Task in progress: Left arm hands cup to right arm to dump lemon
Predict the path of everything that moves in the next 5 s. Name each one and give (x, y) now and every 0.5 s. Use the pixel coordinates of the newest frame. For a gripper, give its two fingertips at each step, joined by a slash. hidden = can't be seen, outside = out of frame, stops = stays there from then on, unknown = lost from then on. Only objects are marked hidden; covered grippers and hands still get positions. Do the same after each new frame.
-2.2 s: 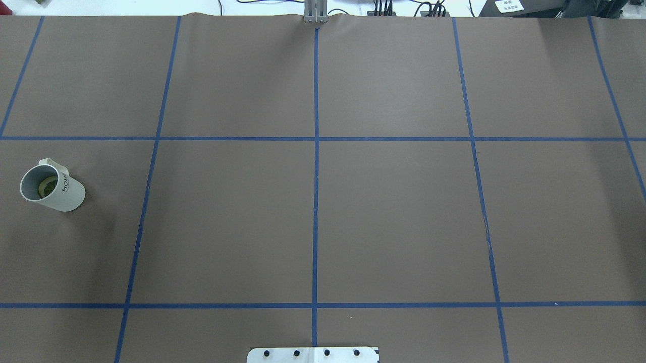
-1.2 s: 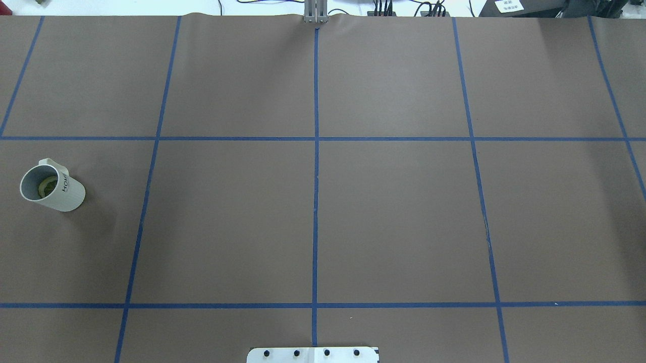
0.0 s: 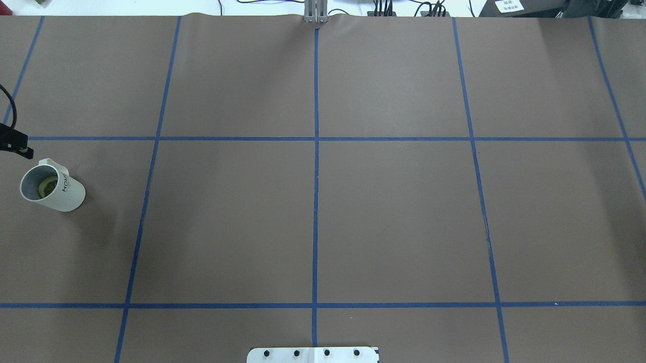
white mug: (53, 187) (53, 187) (53, 186) (54, 185) (75, 160) (114, 101) (181, 65) (247, 64) (279, 71) (300, 78) (316, 92)
yellow-green lemon: (48, 187) (48, 187) (48, 187) (49, 186) (69, 160) (106, 100) (170, 64) (230, 61) hidden hidden hidden
robot's left gripper: outside/(31, 155) (4, 182)/(46, 177) (9, 190)/(47, 186) (33, 191)/(37, 190) (52, 166)/(54, 166) (92, 105)/(94, 104) (163, 69)/(165, 68) (231, 71)/(233, 70) (263, 80)/(265, 78) (283, 87)/(284, 86) (297, 100)/(299, 98)
robot's right gripper: outside outside outside outside outside outside (530, 76)/(562, 73) (431, 88)/(463, 77) (387, 101)/(418, 84) (348, 139)/(381, 115) (336, 153)/(369, 128)

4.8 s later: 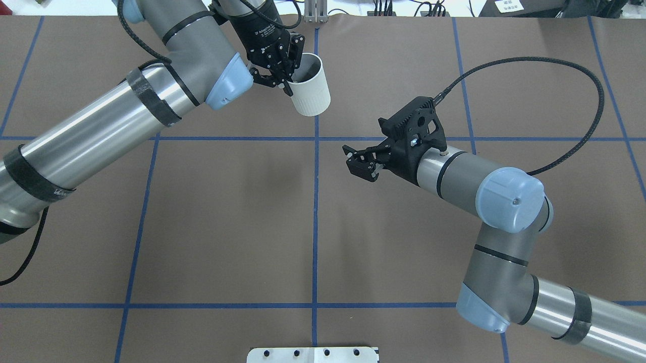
white mug: (309, 84) (324, 101) (338, 117) (346, 120) (351, 123) (354, 125) (357, 126) (357, 127) (358, 127) (354, 126) (375, 124)
robot's left gripper: (291, 94)/(292, 92) (306, 112)/(308, 111) (320, 126)/(322, 124) (330, 128)/(331, 127) (334, 133)/(336, 132) (337, 137)/(338, 136) (339, 138)/(340, 136) (341, 140)/(342, 138) (341, 141)/(343, 140) (332, 145)/(354, 129) (311, 121)/(349, 92)

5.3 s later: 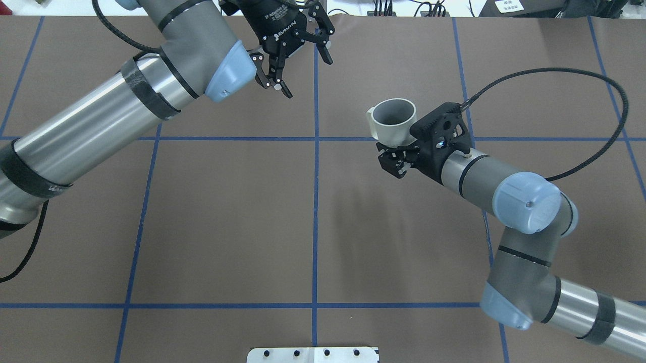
white mug: (393, 122) (509, 84) (626, 54) hidden hidden hidden hidden hidden hidden hidden hidden
robot's left gripper: (289, 94)/(326, 63) (253, 63)/(288, 30) (207, 75)/(244, 45) (201, 78)/(238, 48) stops
robot's right gripper: (378, 146)/(407, 127) (485, 104)/(519, 91) (608, 80)/(643, 71) outside outside outside outside outside outside outside outside

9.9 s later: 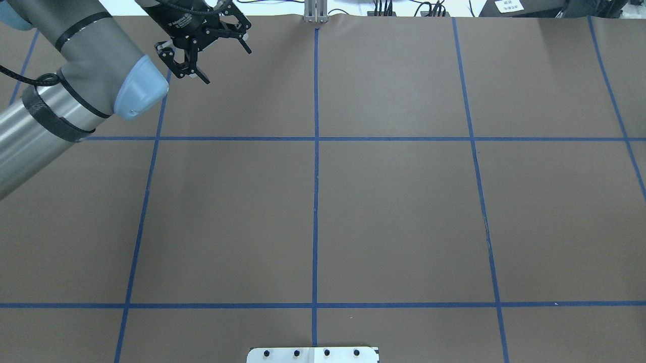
white mug: hidden hidden hidden hidden hidden (621, 43) (574, 48) (496, 57) (444, 75) (404, 98) (382, 109)
robot's left gripper: (210, 80)/(247, 53) (211, 82)/(249, 55) (211, 82)/(249, 56) (210, 82)/(248, 58) (212, 87)/(250, 64) (217, 91)/(255, 68) (221, 93)/(259, 70) (238, 106)/(277, 85) (257, 109)/(297, 87) (277, 108)/(318, 83) (287, 109)/(328, 84)
robot's right gripper: outside outside outside outside outside (635, 71)/outside (542, 76)/(573, 56) (475, 82)/(507, 61) (427, 99)/(461, 79) (380, 120)/(414, 101) (365, 128)/(400, 109)

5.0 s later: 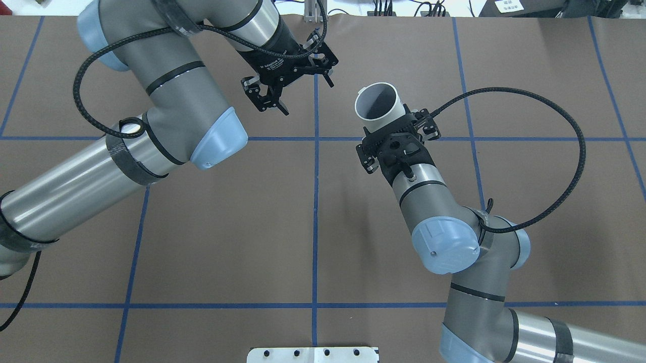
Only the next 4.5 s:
robot's left gripper: (289, 110)/(329, 85) (308, 118)/(348, 93) (322, 133)/(361, 109) (332, 135)/(368, 115) (335, 133)/(368, 115) (347, 130)/(363, 120) (352, 127)/(364, 121) (354, 126)/(362, 122) (357, 127)/(359, 126) (349, 113)/(351, 111)

